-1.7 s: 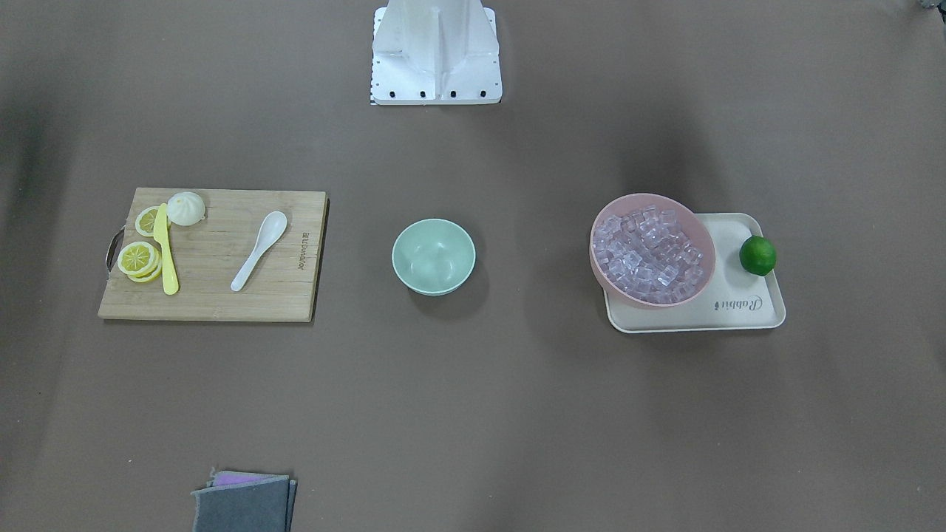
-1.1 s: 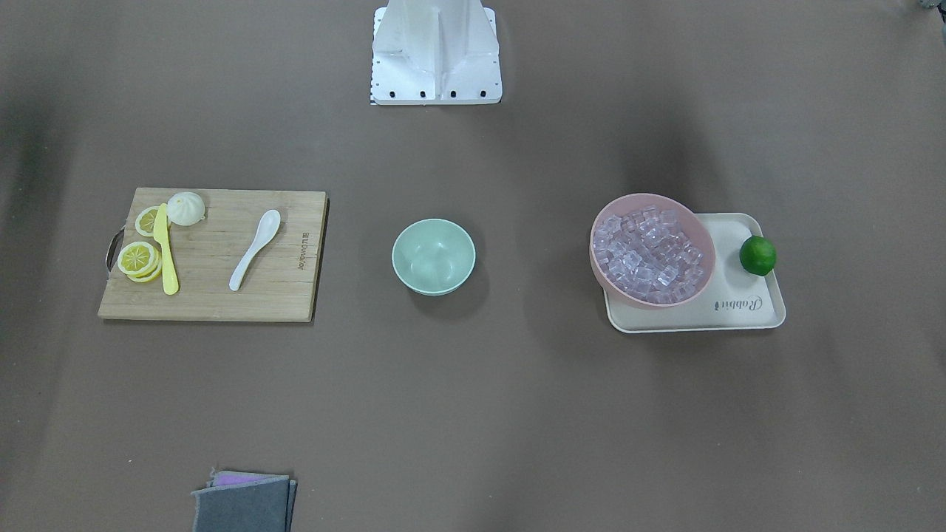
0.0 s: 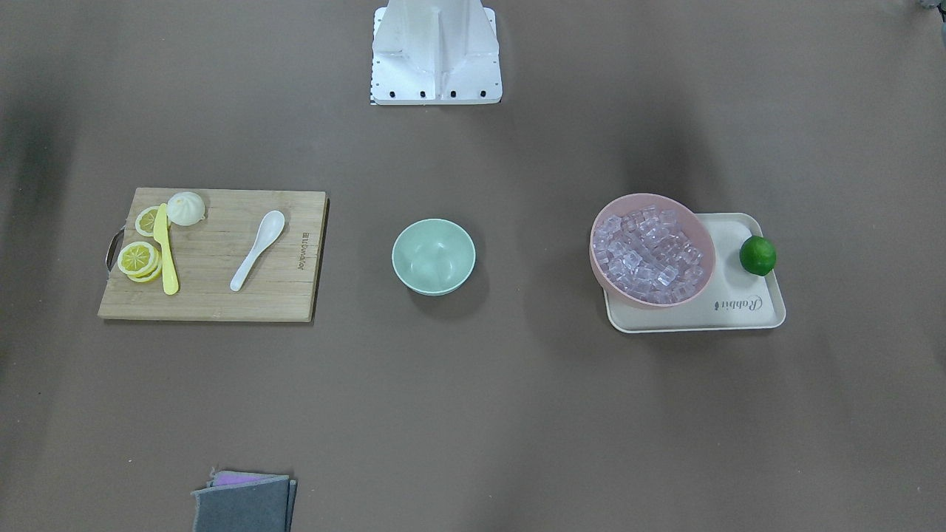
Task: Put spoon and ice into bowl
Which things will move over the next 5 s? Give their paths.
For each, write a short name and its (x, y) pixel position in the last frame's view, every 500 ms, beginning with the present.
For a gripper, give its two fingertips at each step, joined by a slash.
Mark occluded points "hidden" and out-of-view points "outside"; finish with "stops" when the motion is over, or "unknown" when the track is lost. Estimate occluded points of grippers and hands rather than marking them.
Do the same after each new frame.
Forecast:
white spoon: (262, 245) (262, 245) (260, 245) (259, 245) (259, 245) (259, 245) (262, 246) (268, 247) (275, 248) (325, 251) (393, 255)
robot's left gripper: outside outside outside/(938, 198) (919, 232)/(869, 231) (824, 259)/(775, 266) (790, 263)/(741, 271) (789, 264)/(740, 271) (789, 263)/(740, 271) (753, 261)/(706, 272) (693, 257)/(653, 268) (664, 251)/(630, 260)
robot's right gripper: outside outside (67, 265)/(10, 272) (183, 267)/(134, 268) (246, 257)/(205, 257) (267, 260)/(231, 260) (268, 264)/(235, 263) (256, 265)/(247, 264) (266, 265)/(262, 264) (333, 267)/(330, 266) (395, 270)/(392, 269)

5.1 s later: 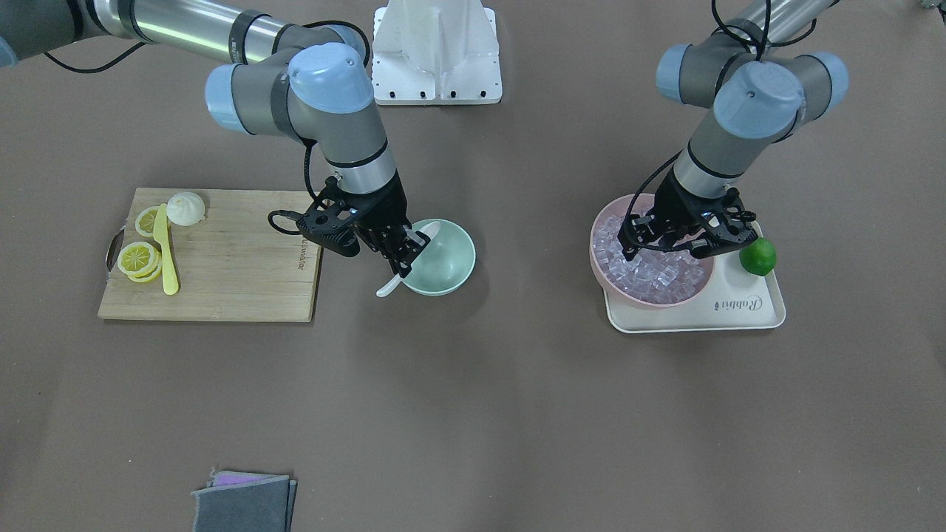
white spoon: (412, 256) (420, 256) (428, 257) (433, 260) (433, 266) (433, 269) stops
clear ice cube: (633, 251) (633, 251) (633, 251) (632, 252) (630, 252) (630, 253) (631, 254) (631, 256) (630, 252) (579, 248) (508, 244)
robot's left gripper: (660, 250)/(626, 257) (645, 245)/(613, 252) (634, 247)/(608, 252) (620, 249)/(616, 249) (632, 243)/(606, 247) (641, 243)/(605, 250) (636, 249)/(612, 253) (638, 256)/(626, 257) (637, 255)/(627, 257) (608, 243)/(596, 245) (518, 243)/(505, 244)
robot's right gripper: (406, 274)/(403, 272) (415, 279)/(412, 277) (428, 274)/(425, 272) (427, 278)/(424, 277) (427, 282)/(424, 281) (433, 296)/(429, 293) (446, 301)/(410, 285) (430, 289)/(384, 271) (411, 273)/(364, 255) (309, 246)/(258, 231) (185, 246)/(128, 235)

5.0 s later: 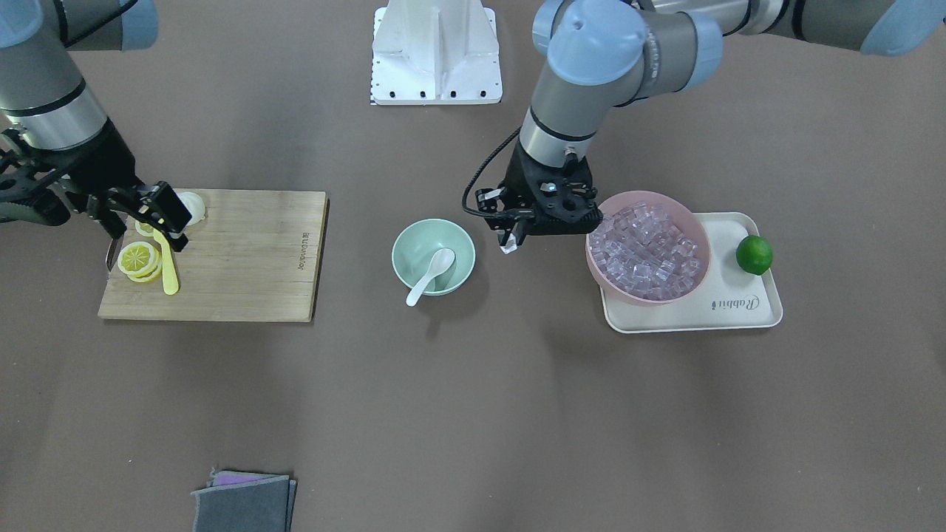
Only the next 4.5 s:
clear ice cube: (508, 244) (454, 265) (447, 264) stops
robot's left gripper: (518, 243)/(505, 244) (455, 251)/(435, 251) (547, 249)/(489, 246) (742, 246)/(678, 238) (933, 219)/(865, 206) outside/(900, 172) stops
robot's right gripper: (185, 246)/(128, 235) (124, 242)/(62, 233) (91, 234)/(27, 230) (47, 241)/outside outside outside outside outside outside outside

